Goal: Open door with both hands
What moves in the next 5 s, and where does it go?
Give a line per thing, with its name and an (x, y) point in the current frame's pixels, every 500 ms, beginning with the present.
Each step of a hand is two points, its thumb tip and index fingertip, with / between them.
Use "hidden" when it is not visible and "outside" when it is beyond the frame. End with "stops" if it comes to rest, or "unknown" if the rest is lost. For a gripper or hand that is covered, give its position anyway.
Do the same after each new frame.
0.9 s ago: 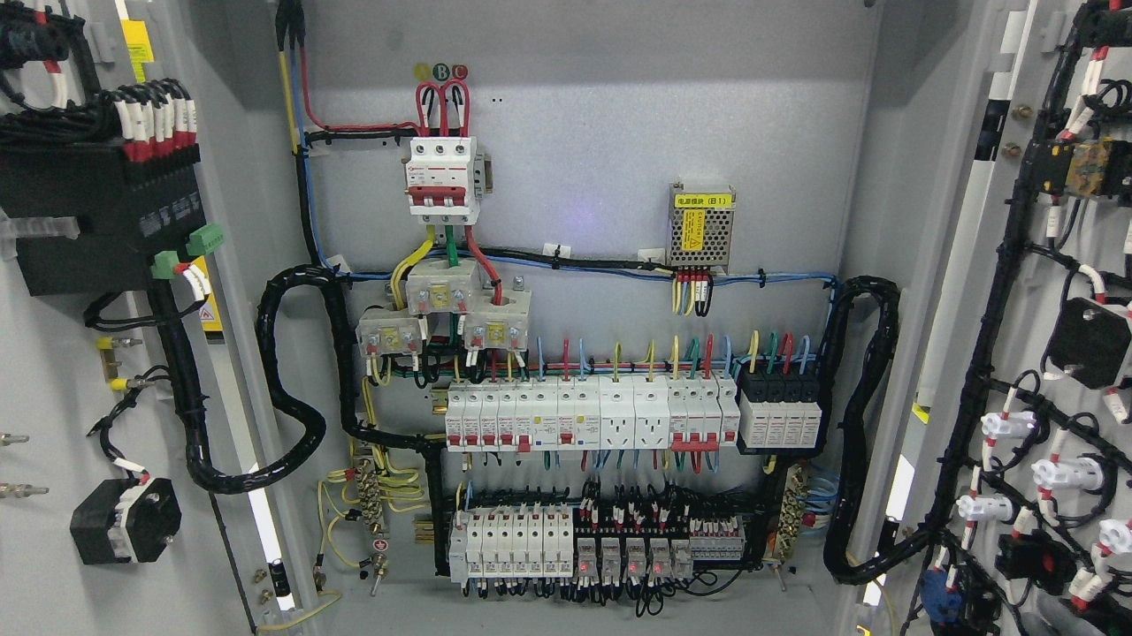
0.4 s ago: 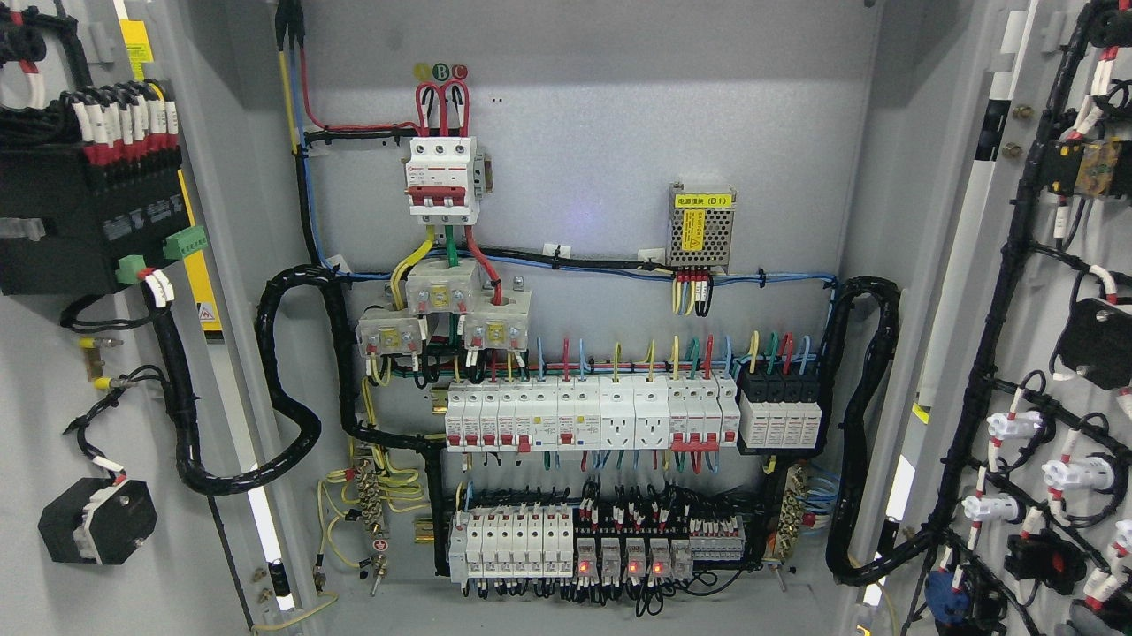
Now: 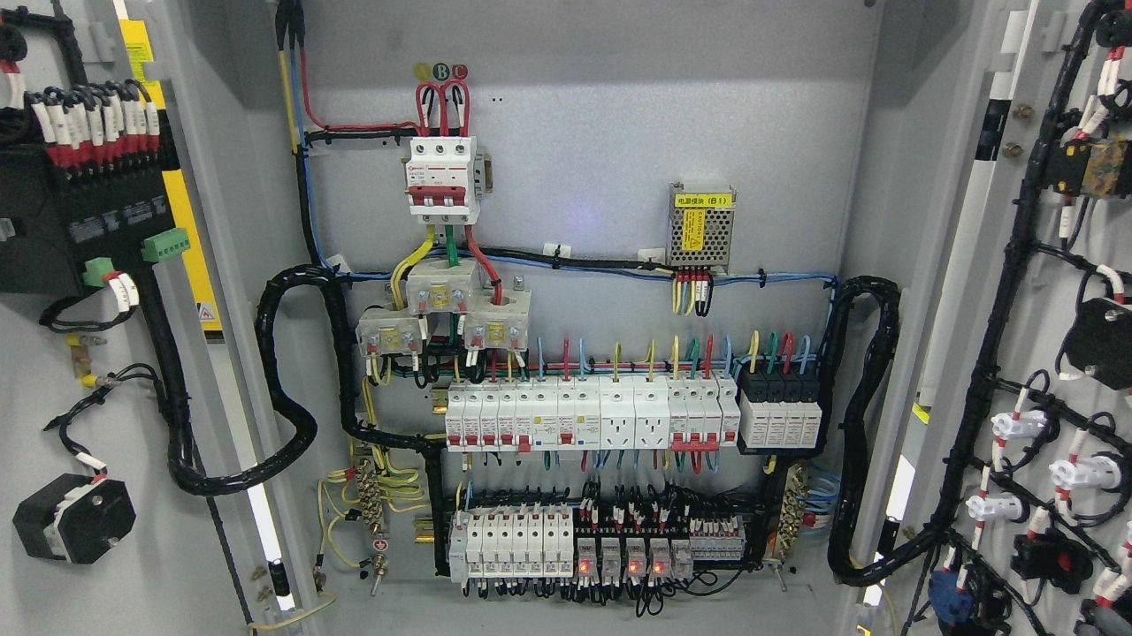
left robot hand: outside outside outside outside outside outside (13, 584)/(37, 572) (84, 634)/(129, 609) outside outside outside

